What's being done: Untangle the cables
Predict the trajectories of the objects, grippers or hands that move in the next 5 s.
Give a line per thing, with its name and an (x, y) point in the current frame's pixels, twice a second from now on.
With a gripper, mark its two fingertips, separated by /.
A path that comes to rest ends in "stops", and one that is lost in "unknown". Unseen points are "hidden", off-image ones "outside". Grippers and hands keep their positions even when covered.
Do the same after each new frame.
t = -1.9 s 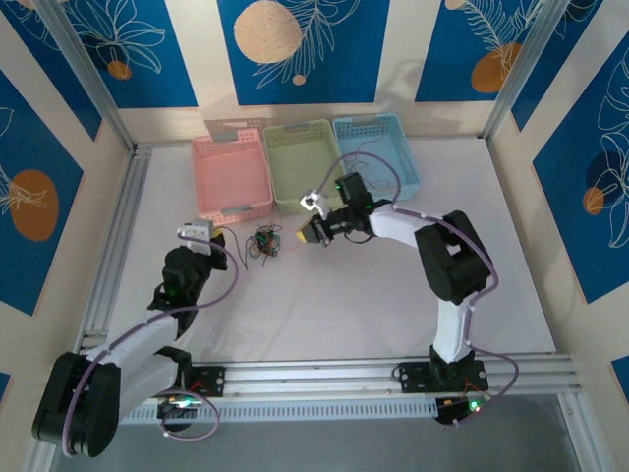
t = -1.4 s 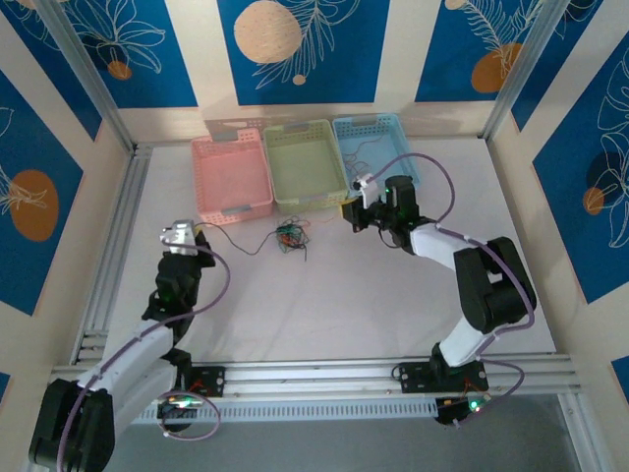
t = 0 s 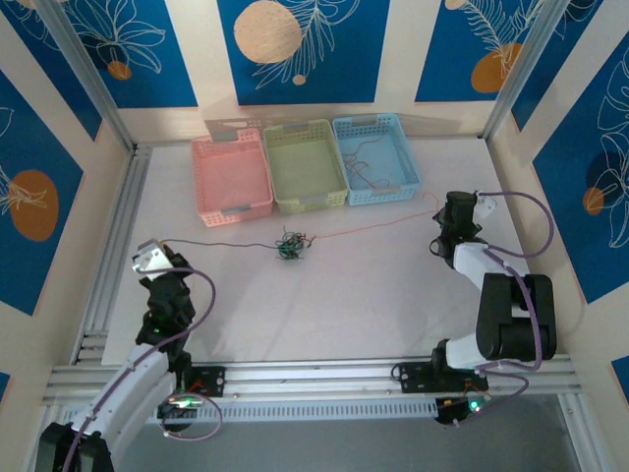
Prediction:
orange-red cable: (360, 227) (369, 234) (359, 241) (346, 251) (334, 261) (326, 267) stops
black cable: (232, 245) (230, 250) (226, 251) (226, 251) stops
green cable: (291, 247) (293, 254) (286, 254) (284, 254) (282, 255) (278, 256) stops
tangle of dark cables: (292, 245) (294, 253) (287, 253) (285, 253) (282, 254) (278, 255) stops
robot's right gripper: (460, 213)/(460, 214) (471, 225)/(471, 225) (445, 200)/(455, 209) (390, 186)/(403, 189) (299, 227)/(305, 222) (294, 260)/(297, 253) (291, 267)/(294, 260) (294, 249)/(299, 239) (293, 276)/(297, 266) (290, 275)/(295, 265) (293, 265)/(293, 265)

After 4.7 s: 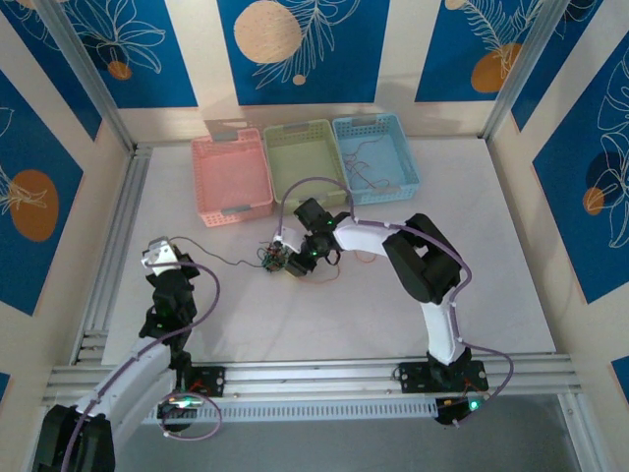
orange-red cable: (324, 266) (326, 254) (341, 238) (372, 234) (402, 230) (415, 223) (403, 211) (389, 148) (365, 108) (366, 141) (370, 165)
robot's left gripper: (166, 245)/(166, 245) (166, 245)/(166, 245) (166, 245)/(166, 245) (162, 245)/(163, 244) (153, 248)/(153, 247) (151, 249)/(152, 249) (154, 249)/(154, 248) (155, 249)/(155, 248) stops
robot's right gripper: (288, 271)/(291, 264) (302, 258)/(302, 257) (344, 214)/(344, 214) (412, 206)/(413, 206) (438, 219)/(439, 219) (434, 219)/(434, 219) (409, 184)/(410, 184) (411, 112)/(412, 112) (389, 64)/(389, 64) (386, 129)/(386, 129) (354, 156)/(367, 157)

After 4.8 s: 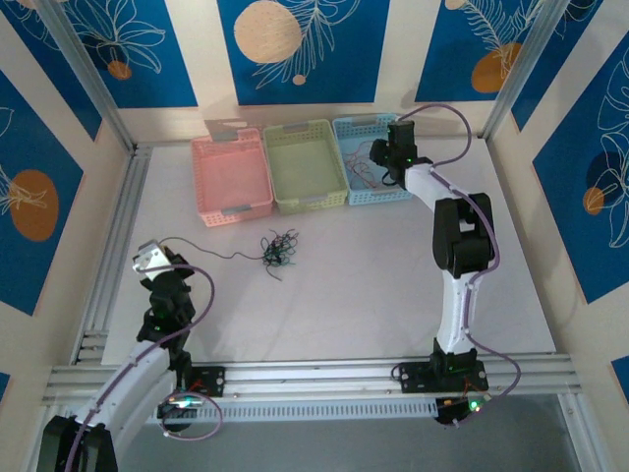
black cable: (215, 253) (222, 254) (228, 255) (229, 251) (230, 246) (231, 238) (233, 227) (226, 238) (212, 252) (219, 250) (226, 234)
green cable: (278, 252) (278, 252) (278, 252) (277, 254) (276, 256) (286, 241) (304, 217) (329, 207) (359, 198) (340, 201) (335, 201)
tangle of dark cables: (279, 249) (279, 249) (279, 249) (278, 251) (276, 253) (286, 238) (303, 214) (329, 204) (360, 195) (341, 197) (336, 197)
robot's left gripper: (157, 247)/(158, 247) (165, 246)/(165, 245) (182, 241)/(183, 241) (187, 239)/(187, 239) (187, 239)/(188, 239) (181, 239)/(182, 239) (166, 241)/(167, 241) (155, 248)/(155, 247) (148, 253)/(148, 253) (155, 249)/(156, 249) (176, 186)/(177, 186)
robot's right gripper: (377, 148)/(389, 151) (309, 176)/(319, 171) (283, 227)/(288, 220) (279, 240)/(283, 235) (278, 248)/(282, 242) (290, 233)/(290, 233) (320, 195)/(320, 195) (349, 183)/(349, 183) (386, 177)/(386, 177) (361, 177)/(361, 177) (352, 178)/(352, 178)

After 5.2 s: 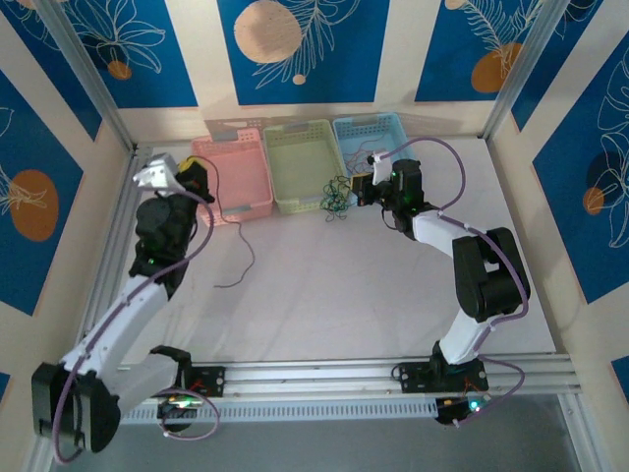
black cable: (229, 224) (262, 138) (292, 160) (299, 164) stops
green cable: (336, 201) (336, 201) (336, 201) (336, 200) (335, 200) (326, 200) (287, 231) (283, 230) (284, 225) (285, 220) (289, 212)
tangle of dark cables: (337, 197) (337, 197) (337, 197) (336, 196) (336, 196) (326, 197) (286, 225) (283, 226) (285, 221) (287, 216) (296, 207)
robot's left gripper: (194, 157)/(195, 157) (214, 81)/(215, 81) (272, 97)/(272, 97) (287, 139)/(306, 144) (268, 124)/(293, 133) (266, 205)/(286, 212) (266, 223)/(284, 234) (276, 230)/(292, 242) (287, 236)/(299, 246) (285, 235)/(286, 236) (261, 227)/(262, 228)
robot's right gripper: (352, 178)/(353, 178) (352, 178)/(353, 178) (352, 177)/(353, 177) (352, 176)/(352, 175) (351, 176)/(351, 176) (339, 178)/(339, 177) (298, 203)/(298, 203) (292, 207)/(293, 207) (292, 207)/(292, 207) (299, 201)/(299, 201) (322, 187)/(323, 187)

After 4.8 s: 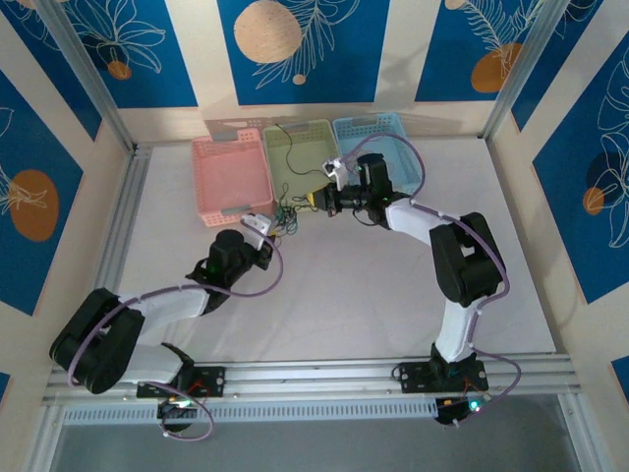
green cable: (285, 217) (295, 205) (288, 203) (281, 211) (259, 224) (237, 226) (217, 186) (211, 164) (205, 141) (207, 136) (223, 157)
tangle of dark cables: (288, 212) (309, 199) (321, 195) (333, 200) (360, 196) (381, 194) (377, 194) stops
robot's left gripper: (272, 230)/(272, 230) (247, 226)/(248, 226) (221, 228)/(222, 228) (209, 232)/(210, 232) (188, 233)/(189, 233) (189, 234)/(190, 234) (180, 185)/(181, 185) (170, 156)/(171, 155) (160, 141)/(161, 140) (156, 130)/(157, 129) (185, 140)/(186, 140)
robot's right gripper: (310, 195)/(310, 195) (327, 185)/(327, 185) (343, 180)/(344, 180) (362, 184)/(363, 184) (404, 181)/(404, 181) (407, 180)/(407, 180) (402, 181)/(403, 181) (400, 178)/(400, 178) stops

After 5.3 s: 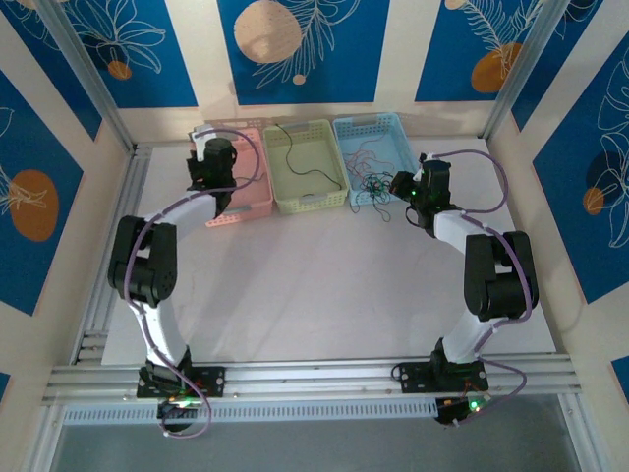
green cable: (233, 167) (242, 169) (233, 175) (230, 177) (225, 178) (215, 179) stops
tangle of dark cables: (374, 192) (374, 192) (374, 192) (374, 192) (374, 192) (374, 192) (374, 192) (341, 198) (305, 208) (287, 230) (286, 232)
robot's left gripper: (197, 150)/(198, 150) (223, 159)/(224, 159) (231, 177)/(232, 177) (236, 187)/(237, 187) (237, 189)/(238, 189) (230, 194)/(236, 195) (215, 179)/(232, 180) (232, 205)/(248, 206) (263, 221)/(275, 228) (260, 222)/(272, 227) (268, 226)/(275, 230)
robot's right gripper: (397, 177)/(397, 177) (396, 178)/(397, 178) (395, 178)/(396, 178) (395, 178)/(395, 178) (395, 178)/(395, 178) (395, 178)/(395, 178) (394, 177)/(395, 178) (371, 173)/(372, 174) (311, 183)/(311, 183) (292, 201)/(292, 201) (288, 204)/(288, 204)

